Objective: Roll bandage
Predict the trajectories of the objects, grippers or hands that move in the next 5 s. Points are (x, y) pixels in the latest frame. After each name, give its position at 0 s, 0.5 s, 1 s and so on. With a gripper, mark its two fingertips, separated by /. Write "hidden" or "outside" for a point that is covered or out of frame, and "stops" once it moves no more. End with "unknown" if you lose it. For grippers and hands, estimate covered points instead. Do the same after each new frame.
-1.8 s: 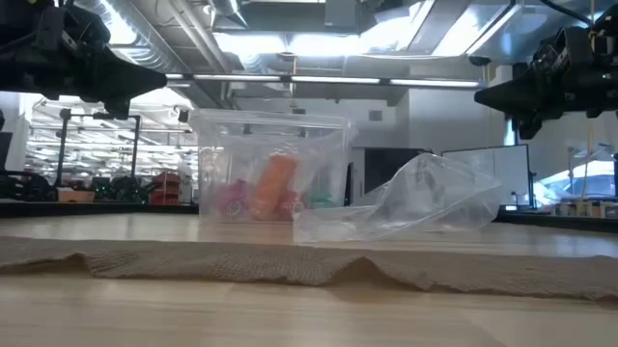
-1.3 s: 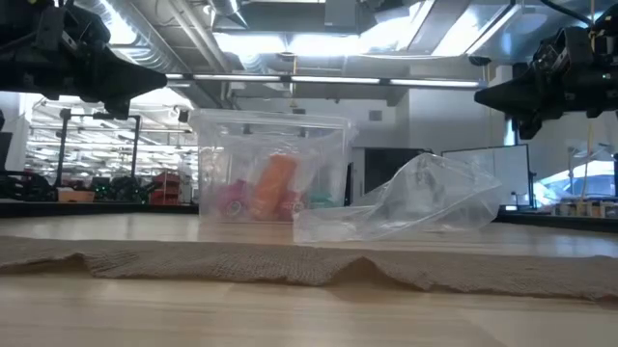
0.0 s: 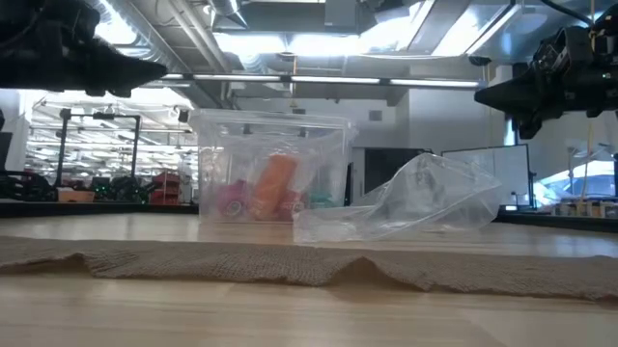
tan elastic bandage: (309, 266) (309, 266) (309, 266) (309, 266) (309, 266) (309, 267) (309, 269) (321, 236) (310, 221) (297, 214) (295, 214)
robot's left gripper: (167, 82)/(167, 82) (175, 31)/(175, 31) (219, 40)/(219, 40) (212, 38)/(212, 38) (210, 43)/(210, 43) (210, 44)/(210, 44) (212, 42)/(212, 42) (237, 39)/(237, 38) (297, 41)/(297, 40) (338, 88)/(340, 76) (352, 91)/(355, 80)
robot's right gripper: (473, 96)/(473, 97) (479, 53)/(478, 54) (542, 47)/(541, 49) outside outside outside outside (463, 119)/(464, 119) (414, 98)/(412, 98) (397, 104)/(394, 104) (391, 105)/(388, 106)

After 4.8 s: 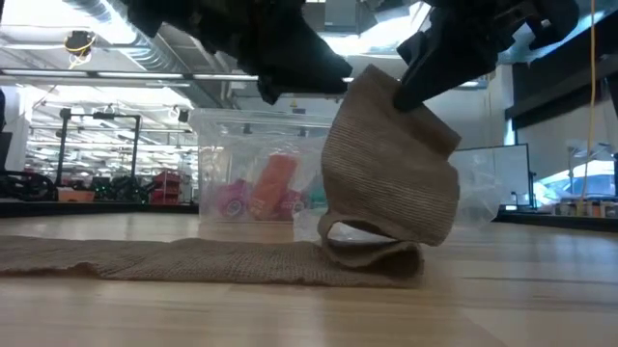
tan elastic bandage: (295, 214) (295, 214) (295, 212) (250, 185) (217, 165) (228, 173) (274, 149) (315, 140) (321, 138) (317, 139) (314, 140)
robot's left gripper: (345, 102)/(347, 91) (357, 108)/(358, 99) (357, 104)/(357, 103) outside outside outside outside outside outside outside outside
robot's right gripper: (392, 106)/(389, 107) (389, 104)/(386, 105) (382, 93)/(376, 97) outside/(444, 19) outside/(419, 14) outside outside outside/(402, 4) outside outside (372, 17)/(372, 18)

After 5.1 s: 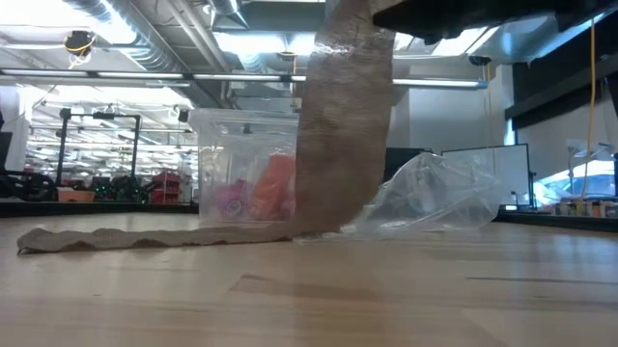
tan elastic bandage: (313, 141) (297, 140) (333, 125) (345, 125) (327, 130) (345, 126) (353, 125) (340, 124) (340, 124) (334, 131) (330, 115)
robot's right gripper: (372, 18)/(372, 19) (379, 11)/(379, 11) (378, 27)/(379, 28) (434, 66)/(425, 76) outside/(454, 22) outside/(443, 25) (401, 19)/(392, 41) (379, 9)/(370, 27) (378, 13)/(369, 31) (363, 43)/(363, 44) outside

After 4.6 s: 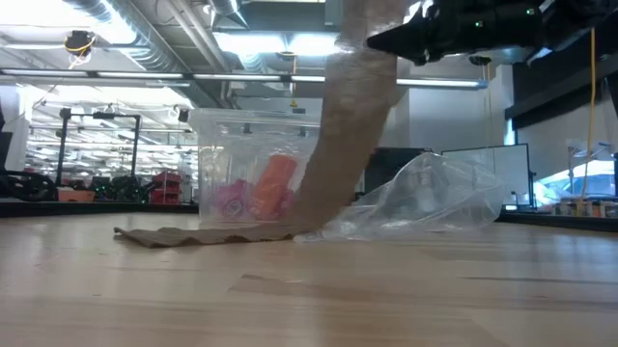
tan elastic bandage: (332, 133) (329, 110) (321, 98) (320, 70) (312, 47) (304, 42) (301, 43) (300, 47) (310, 49) (304, 53) (300, 53)
robot's left gripper: outside outside (279, 58)/(279, 58) outside outside outside outside outside outside outside outside
robot's right gripper: (367, 40)/(367, 40) outside outside outside outside outside/(400, 41) outside/(372, 16) (374, 3)/(364, 38) (470, 8)/(437, 50) outside outside/(405, 1)

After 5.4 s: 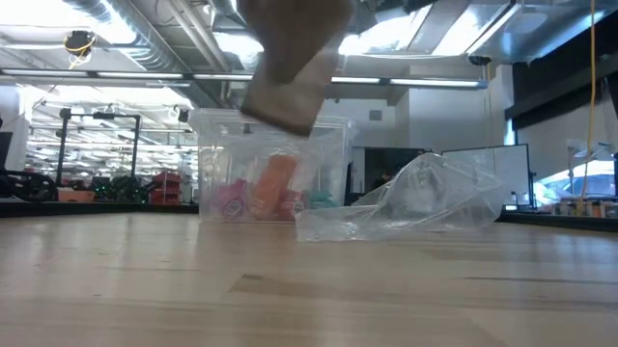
tan elastic bandage: (294, 48) (298, 46) (303, 45) (305, 44) (317, 42) (336, 39) (320, 43) (317, 46) (317, 65) (318, 88) (319, 111)
robot's right gripper: outside/(402, 8) outside outside outside outside outside outside outside outside outside outside/(408, 11)

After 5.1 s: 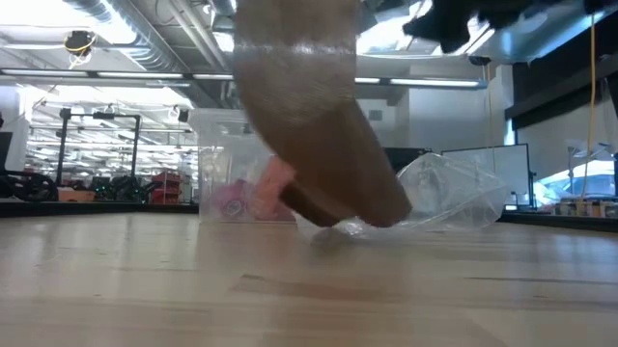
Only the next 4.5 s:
tan elastic bandage: (319, 116) (301, 104) (316, 97) (302, 94) (279, 93) (285, 115) (281, 117) (283, 114) (315, 109) (324, 129)
robot's right gripper: (431, 0)/(402, 30) outside/(388, 5) (379, 56)/(362, 69) (337, 104)/(321, 117) (354, 171)/(337, 177) (357, 74)/(342, 93) (317, 116)/(306, 138) (301, 93)/(299, 122) (343, 214)/(346, 202) (375, 98)/(371, 106)

